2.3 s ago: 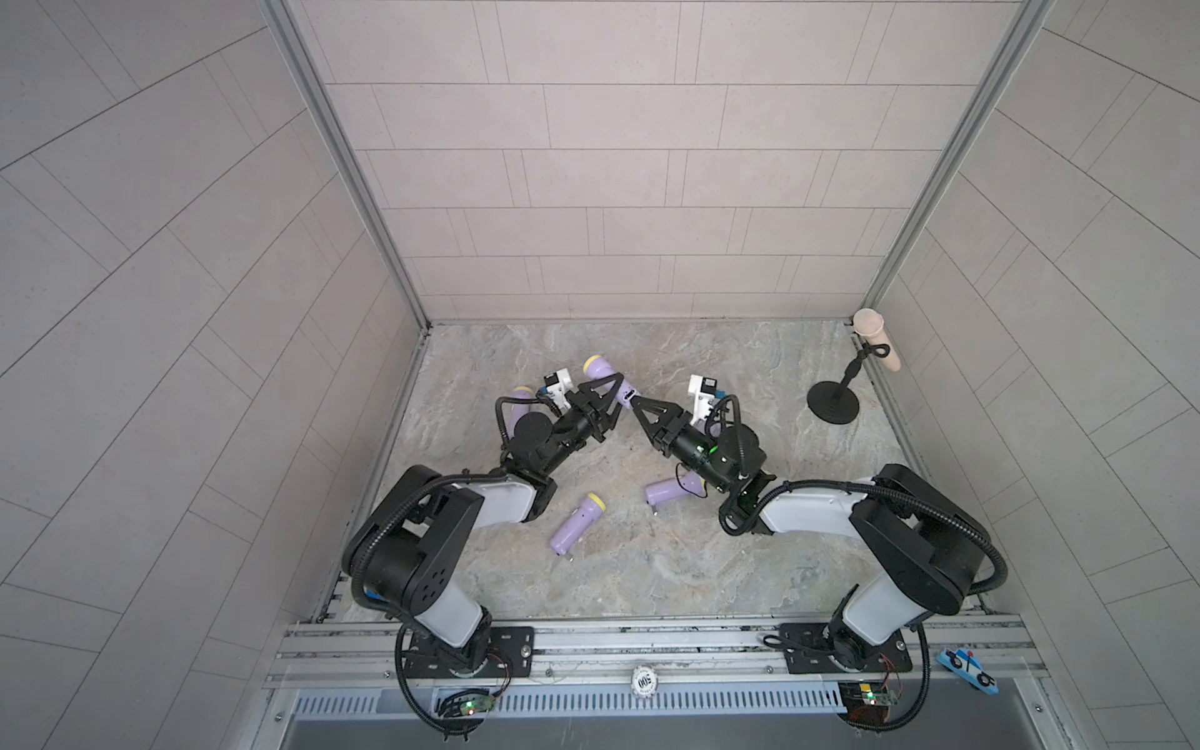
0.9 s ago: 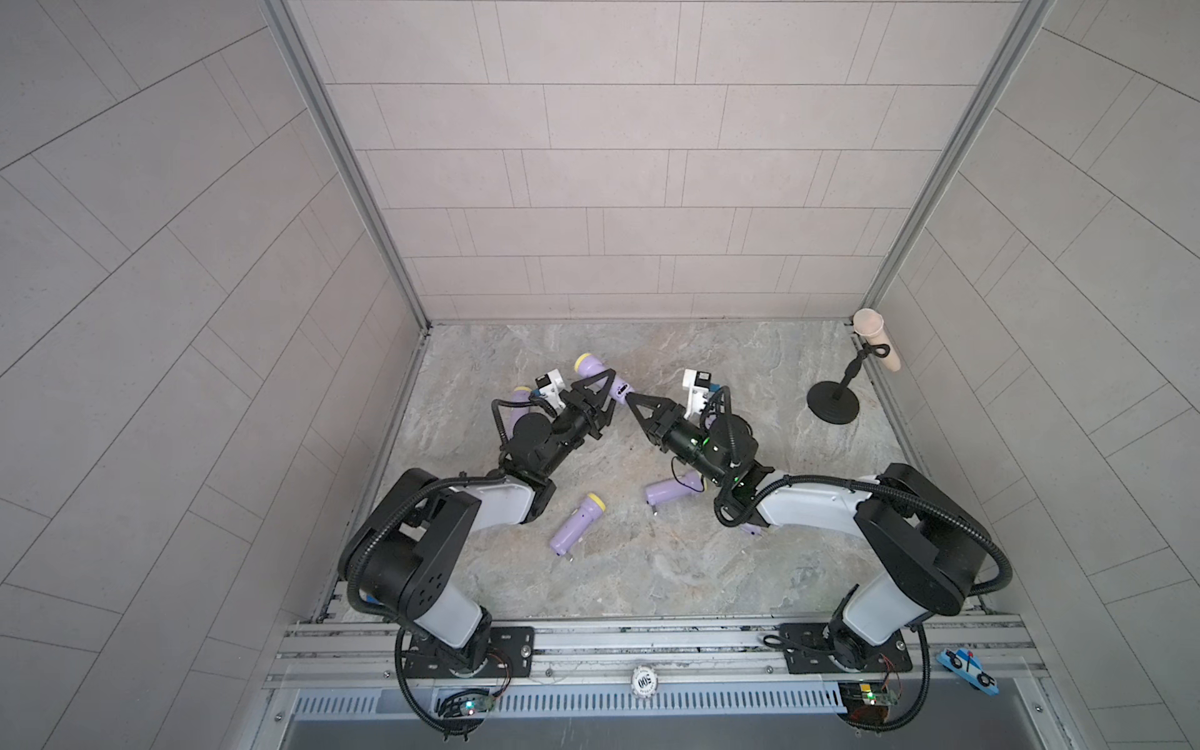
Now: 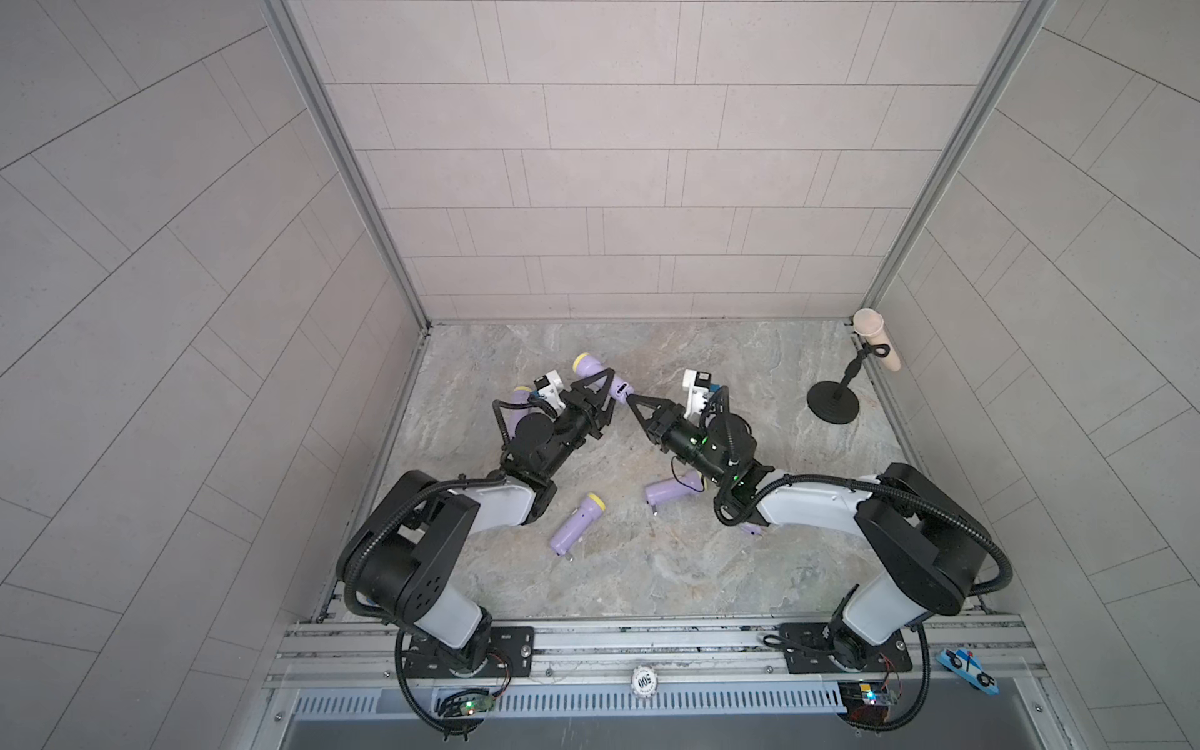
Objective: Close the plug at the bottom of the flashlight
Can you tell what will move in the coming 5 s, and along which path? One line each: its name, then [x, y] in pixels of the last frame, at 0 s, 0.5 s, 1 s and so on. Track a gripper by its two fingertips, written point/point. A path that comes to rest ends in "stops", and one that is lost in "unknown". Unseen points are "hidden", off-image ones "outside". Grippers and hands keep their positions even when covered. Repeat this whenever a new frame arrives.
purple flashlight with yellow rim: [602, 377] [600, 379] [602, 381] [605, 386] [591, 398] [569, 413] [556, 417] stops
left gripper: [615, 369]/[613, 399] [613, 371]/[611, 401] [615, 373]/[613, 403] [618, 380]/[612, 408] [606, 396]/[593, 417] [588, 415]/[564, 426] [573, 421]/[544, 426] [572, 418]/[540, 420] stops
right gripper: [628, 394]/[626, 401] [626, 396]/[626, 403] [628, 397]/[628, 405] [666, 393]/[664, 400] [700, 403]/[698, 409] [719, 419]/[717, 426] [715, 432]/[713, 438] [714, 435]/[713, 442] [711, 438]/[710, 445] stops

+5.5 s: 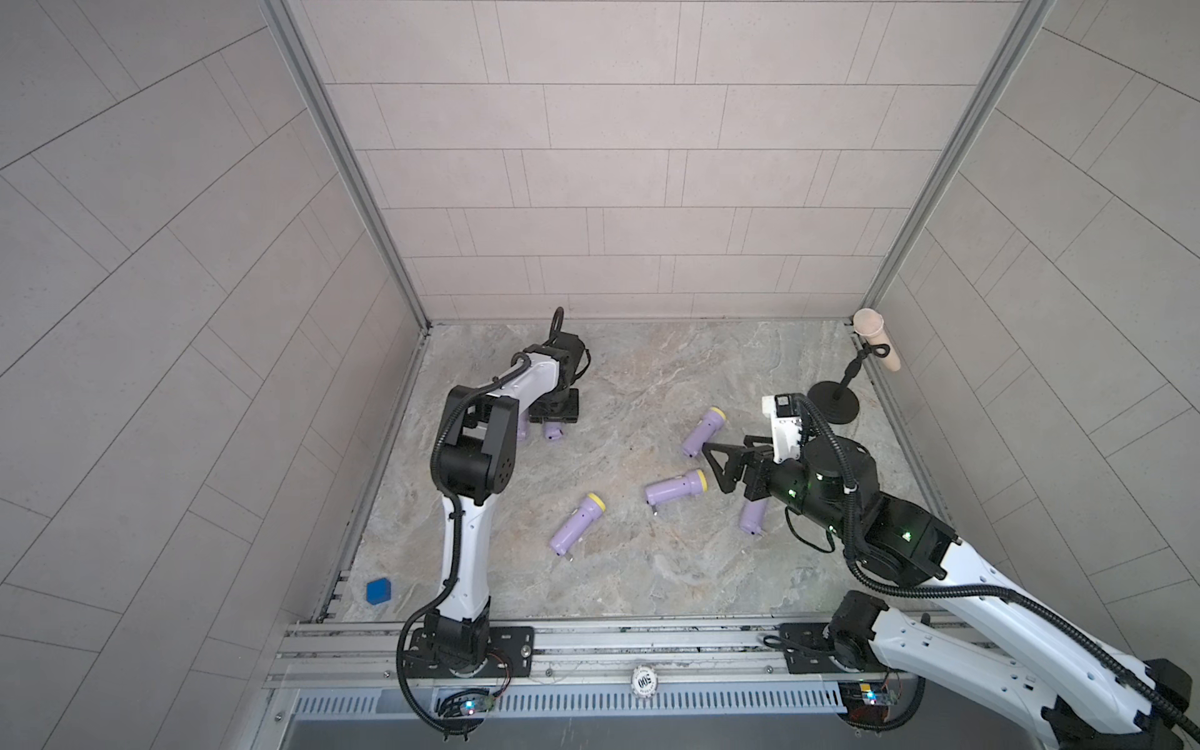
left gripper: [570, 414]/[540, 414] [573, 413]/[541, 413] [573, 412]/[541, 412] [573, 412]/[540, 412] [577, 412]/[540, 411] [581, 409]/[538, 405] [588, 402]/[543, 400] [606, 439]/[560, 432] [603, 515]/[558, 503] [602, 543]/[557, 528] [600, 547]/[557, 530]

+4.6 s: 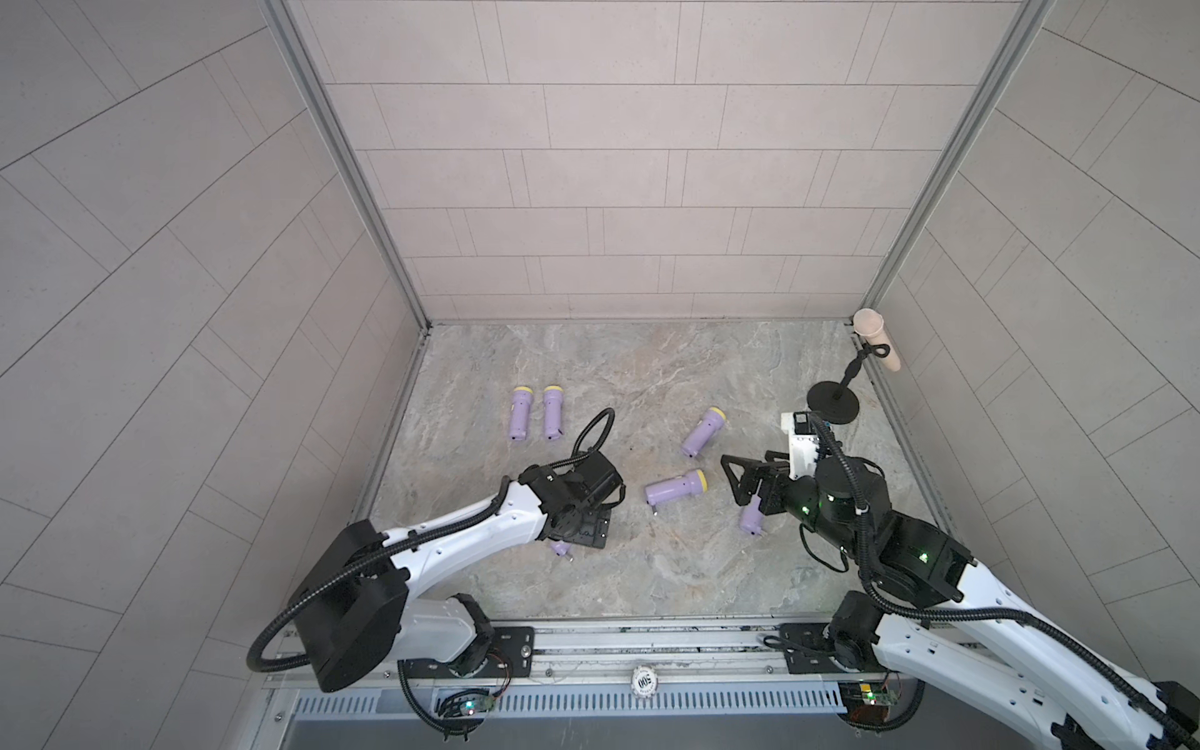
purple flashlight with yellow rim: [578, 523] [578, 523] [578, 523] [578, 523] [579, 526] [581, 527] [583, 527] [598, 495] [613, 463] [633, 429] [647, 411]
left gripper: [602, 544]/[557, 529] [600, 547]/[557, 531] [598, 546]/[559, 529] [595, 544]/[562, 527] [594, 545]/[564, 530] [596, 544]/[566, 532] [598, 542]/[568, 532] [614, 509]/[585, 506] [631, 476]/[602, 479] [651, 434]/[627, 450] [663, 411]/[643, 433]

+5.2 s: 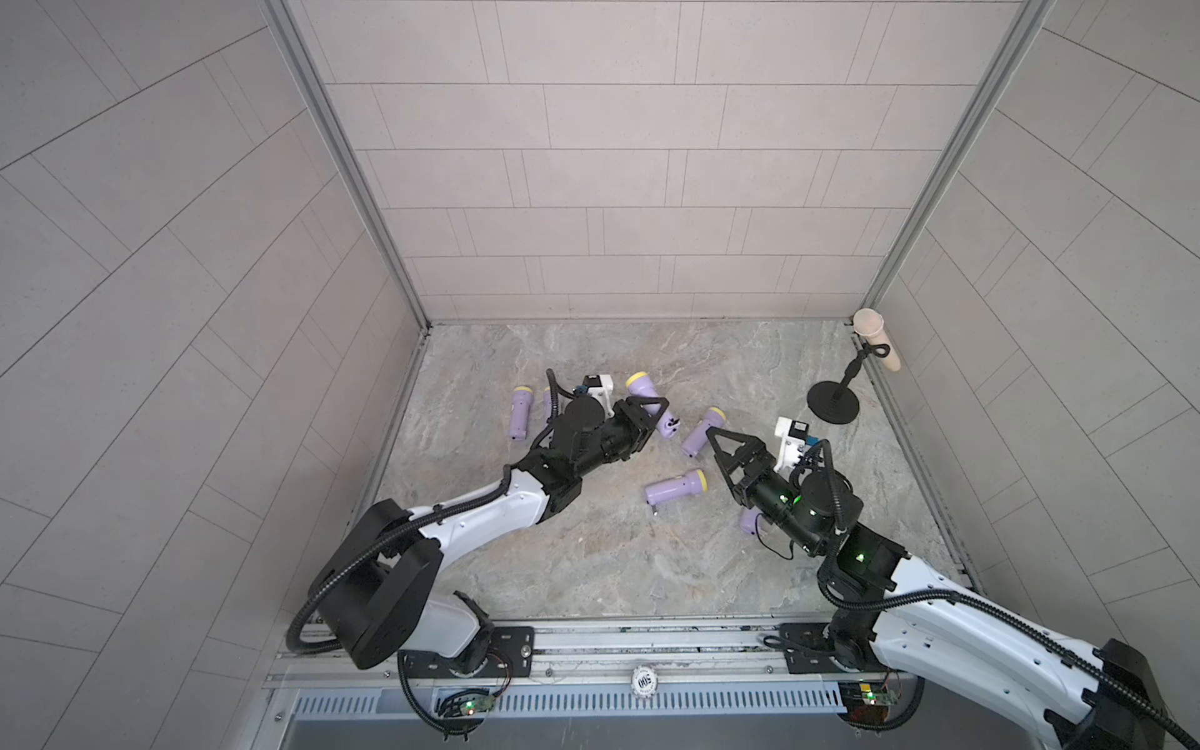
right gripper: [709, 427]/[713, 446] [696, 422]/[699, 448] [690, 416]/[694, 446] [685, 414]/[688, 443] [680, 414]/[685, 440] [678, 413]/[682, 436] [676, 412]/[679, 433] stops

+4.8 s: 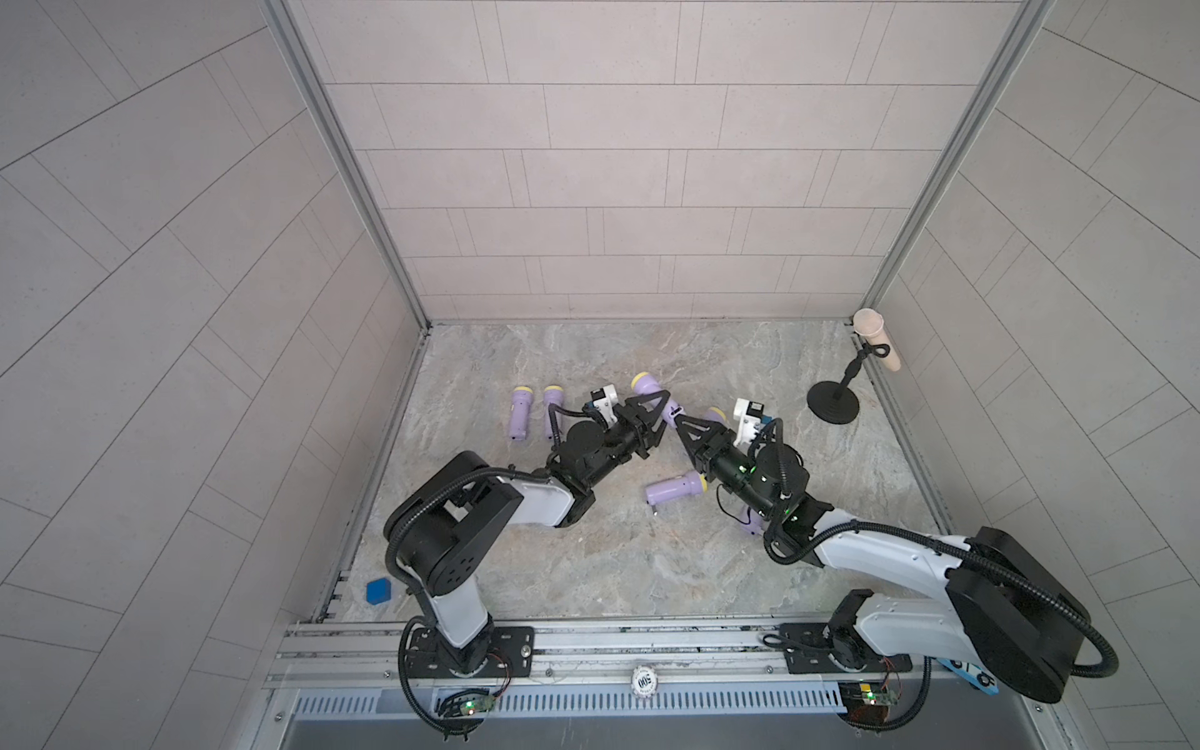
right gripper: [675, 414]/[675, 426] [675, 416]/[675, 426] [675, 416]/[675, 426] [675, 417]/[675, 426] [675, 418]/[674, 426] [675, 418]/[673, 426] [678, 419]/[676, 427] [680, 421]/[678, 429] [688, 426]/[686, 432] [706, 426]/[705, 432] [734, 423]/[732, 429]

